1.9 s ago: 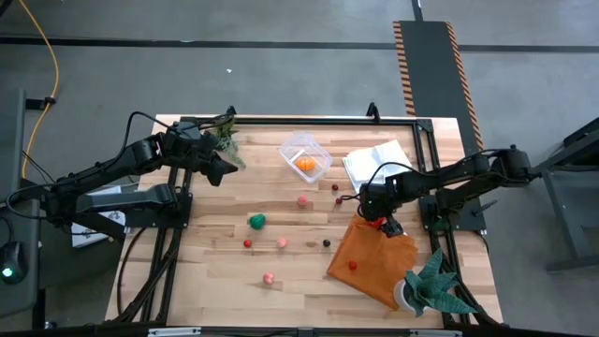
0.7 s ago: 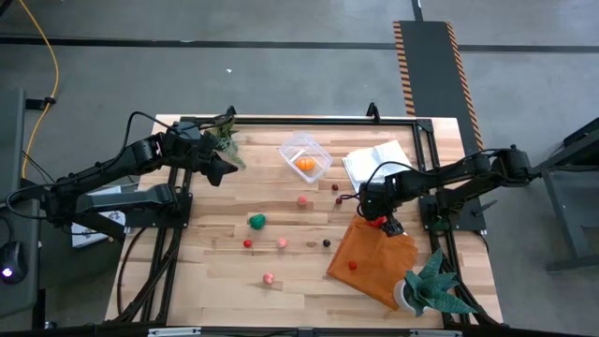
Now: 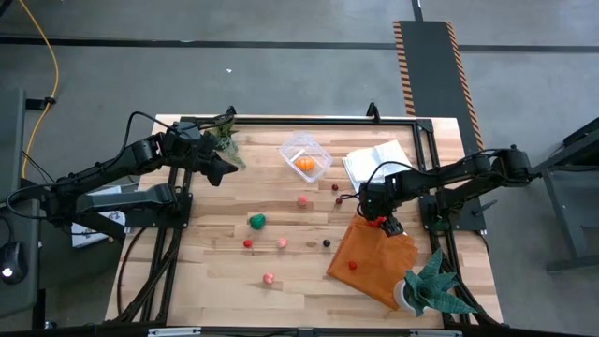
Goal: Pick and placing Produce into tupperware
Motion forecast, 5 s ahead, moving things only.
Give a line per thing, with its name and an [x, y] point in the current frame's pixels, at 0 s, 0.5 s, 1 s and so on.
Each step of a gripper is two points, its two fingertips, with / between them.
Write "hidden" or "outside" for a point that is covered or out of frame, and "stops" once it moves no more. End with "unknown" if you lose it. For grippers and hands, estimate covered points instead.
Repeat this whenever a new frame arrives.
large red tomato: [375, 218] [370, 213] [363, 202] [349, 180] [333, 167] [318, 159] [308, 149] [303, 144] [303, 143] [304, 147] [303, 149]
robot's right gripper: [378, 227]/[371, 213] [370, 221]/[364, 206] [364, 212]/[359, 197] [347, 189]/[345, 172] [332, 177]/[331, 159] [315, 170]/[315, 152] [306, 158]/[310, 142] [296, 150]/[302, 137] [298, 150]/[305, 138] [299, 154]/[306, 143] [299, 157]/[306, 146]

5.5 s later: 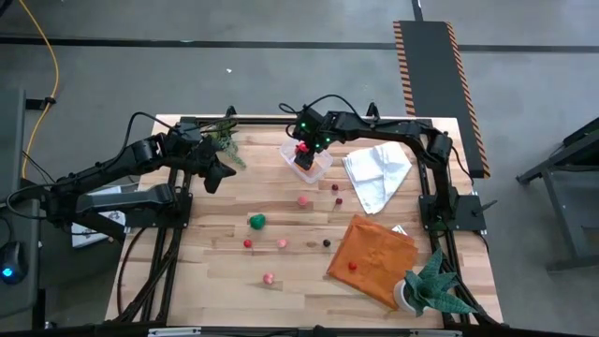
robot's right gripper: [298, 158]/[305, 147] [296, 158]/[304, 145] [296, 158]/[304, 145] [294, 156]/[301, 143] [309, 165]/[312, 149] [328, 179]/[328, 169] [336, 174]/[336, 167] [346, 171]/[346, 164] [357, 173]/[358, 167] [370, 213]/[370, 207] [358, 222]/[358, 216]

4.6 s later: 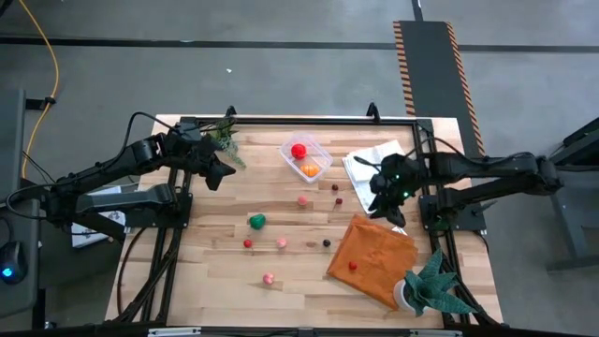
robot's right gripper: [370, 218]/[369, 212] [353, 219]/[355, 214] [334, 229]/[338, 226] [342, 239]/[348, 234] [349, 253]/[356, 249] [354, 260]/[361, 257] [350, 266]/[357, 262] stops

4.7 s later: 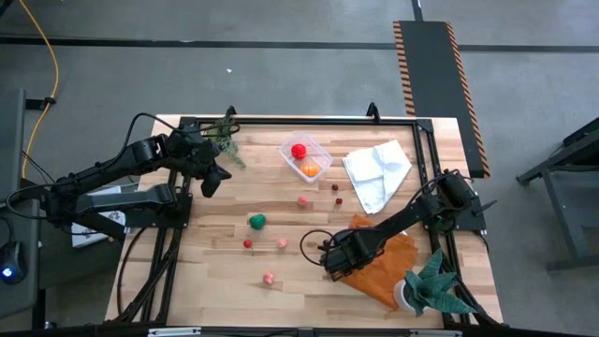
robot's right gripper: [348, 268]/[356, 264] [349, 268]/[356, 264] [350, 268]/[357, 264] [350, 268]/[356, 264] [351, 267]/[355, 265] [352, 269]/[356, 266] [345, 261]/[350, 259] [337, 252]/[341, 250] [331, 244]/[335, 242] [327, 229]/[331, 226] [320, 208]/[324, 205]

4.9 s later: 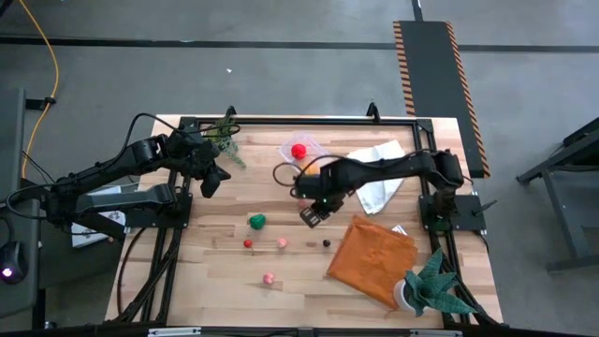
robot's left gripper: [230, 177]/[230, 177] [230, 176]/[230, 176] [230, 175]/[230, 175] [230, 174]/[230, 174] [230, 173]/[230, 173] [234, 166]/[234, 166] [240, 159]/[240, 159] stops
robot's right gripper: [322, 214]/[325, 211] [316, 182]/[319, 179] [318, 159]/[322, 156] [318, 152]/[321, 150] [317, 152]/[319, 149] [315, 152]/[315, 148] [308, 148]/[309, 144] [306, 153]/[307, 149] [306, 158]/[308, 155] stops

